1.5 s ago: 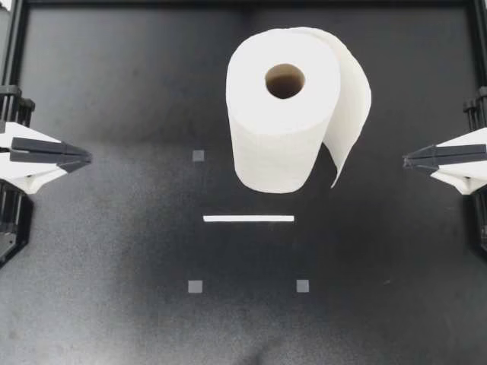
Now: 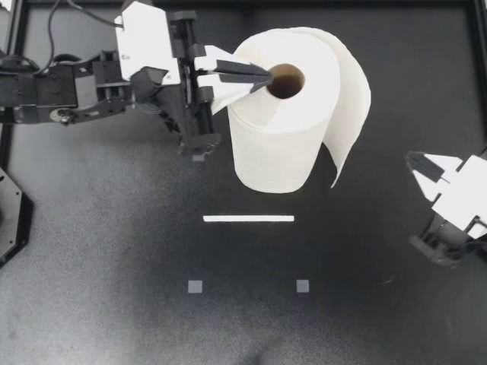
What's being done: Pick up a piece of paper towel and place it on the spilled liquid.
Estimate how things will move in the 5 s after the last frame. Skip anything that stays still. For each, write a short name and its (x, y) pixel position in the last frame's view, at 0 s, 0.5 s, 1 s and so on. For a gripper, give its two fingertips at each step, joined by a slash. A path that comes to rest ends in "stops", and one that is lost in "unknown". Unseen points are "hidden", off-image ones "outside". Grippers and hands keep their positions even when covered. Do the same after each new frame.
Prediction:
white paper towel sheet: (344, 106) (344, 106) (345, 106) (346, 105) (346, 106) (341, 111) (340, 125) (357, 155) (372, 194) (377, 171) (382, 123)
robot's left gripper: (258, 72)/(259, 78) (261, 75)/(262, 80) (261, 76)/(262, 81) (262, 75)/(263, 80) (261, 76)/(262, 81) (262, 79)/(263, 84) (258, 80)/(259, 85) (255, 79)/(256, 83) (254, 79)/(255, 83) (248, 75)/(250, 80) (259, 73)/(260, 78)
robot's right gripper: (415, 161)/(417, 158) (365, 181)/(384, 163) (333, 175)/(391, 140) (334, 136)/(396, 109) (336, 110)/(399, 87) (356, 104)/(356, 104) (358, 123)/(358, 123) (382, 158)/(382, 158) (433, 196)/(433, 196) (415, 146)/(415, 146) (426, 86)/(426, 86)

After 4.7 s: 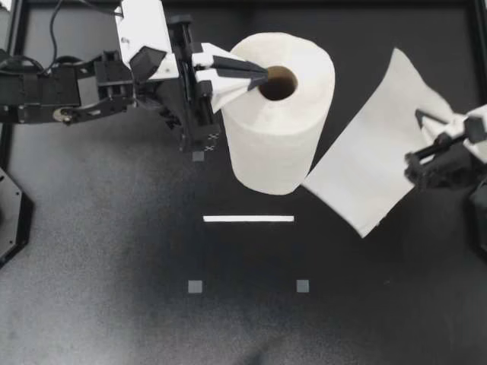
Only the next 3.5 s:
white paper towel sheet: (378, 144) (380, 113) (368, 98) (359, 84) (357, 73) (359, 73) stops
robot's left gripper: (252, 76)/(253, 80) (254, 62)/(255, 67) (241, 59)/(242, 64) (235, 59)/(236, 65) (233, 59)/(235, 65) (233, 59)/(234, 64) (233, 59)/(234, 64) (218, 72)/(219, 77)
robot's right gripper: (423, 115)/(423, 115) (419, 76)/(420, 76) (392, 50)/(392, 50) (368, 40)/(368, 40) (356, 28)/(357, 27) (353, 28)/(388, 4) (372, 26)/outside (383, 75)/(421, 42)

